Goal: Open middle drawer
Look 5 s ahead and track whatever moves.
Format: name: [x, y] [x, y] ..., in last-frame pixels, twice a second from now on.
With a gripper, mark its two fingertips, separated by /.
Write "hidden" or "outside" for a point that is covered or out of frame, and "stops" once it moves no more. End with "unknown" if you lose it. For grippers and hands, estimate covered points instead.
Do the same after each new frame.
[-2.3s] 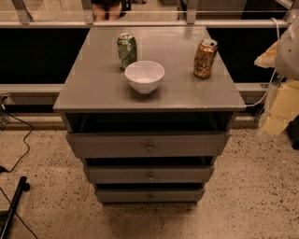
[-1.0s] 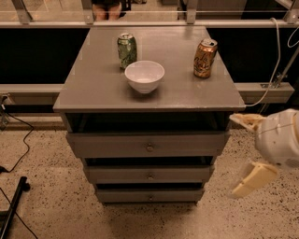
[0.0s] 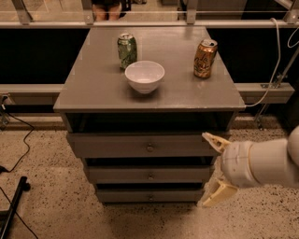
robot gripper: [203, 134]/[203, 205] [197, 144]/[193, 206] [196, 149]/[191, 206] [198, 151]/[194, 207] [200, 155]/[200, 207] [203, 158]/[205, 206] [202, 161]/[207, 207] [200, 163]/[207, 208] [195, 162]/[203, 205] [192, 161]/[201, 199] [192, 164]/[196, 190]

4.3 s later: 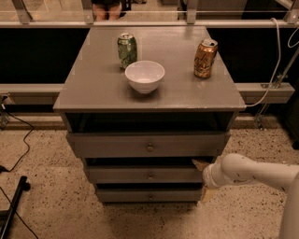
robot gripper: [192, 160]/[202, 202] [192, 163]/[198, 193] [192, 167]/[196, 194] [192, 172]/[197, 199] [192, 173]/[198, 207] [191, 170]/[201, 215] [191, 166]/[200, 213] [191, 163]/[199, 208] [191, 161]/[197, 205] [190, 164]/[194, 199] [190, 168]/[192, 191]

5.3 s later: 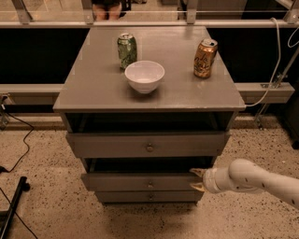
gray middle drawer: [149, 175] [149, 177] [149, 178] [149, 178] [149, 178] [149, 177] [149, 177] [149, 179] [149, 181] [149, 183] [149, 184]
robot gripper: [190, 170]/[191, 185] [190, 175]/[191, 186] [190, 177]/[191, 186] [190, 177]/[190, 187] [190, 170]/[193, 198] [189, 165]/[194, 207] [185, 170]/[189, 204] [185, 176]/[187, 197] [186, 179]/[189, 204] [186, 181]/[193, 217] [186, 183]/[197, 231]

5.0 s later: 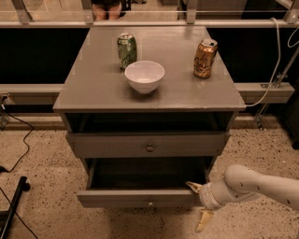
robot gripper: [186, 183]/[197, 231] [187, 182]/[196, 229] [187, 179]/[194, 221] [187, 187]/[192, 218] [187, 195]/[189, 215] [187, 193]/[194, 226] [188, 191]/[204, 237] [188, 189]/[205, 237] [188, 187]/[206, 237] [185, 185]/[197, 222] [183, 183]/[188, 205]

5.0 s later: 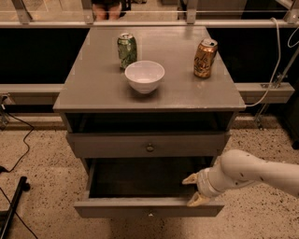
gray middle drawer: [149, 190] [149, 190] [149, 190] [149, 190] [149, 190] [149, 192] [149, 197] stops
robot gripper: [183, 183]/[188, 205] [183, 183]/[186, 197] [184, 184]/[185, 190] [181, 187]/[182, 190] [178, 190]/[179, 193] [178, 196]/[179, 199] [180, 204]/[182, 208] stops

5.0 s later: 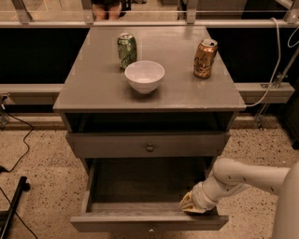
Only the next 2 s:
robot gripper: [180, 206]/[182, 210] [180, 206]/[182, 210] [181, 205]/[183, 210] [186, 203]/[188, 207] [191, 200]/[193, 204]

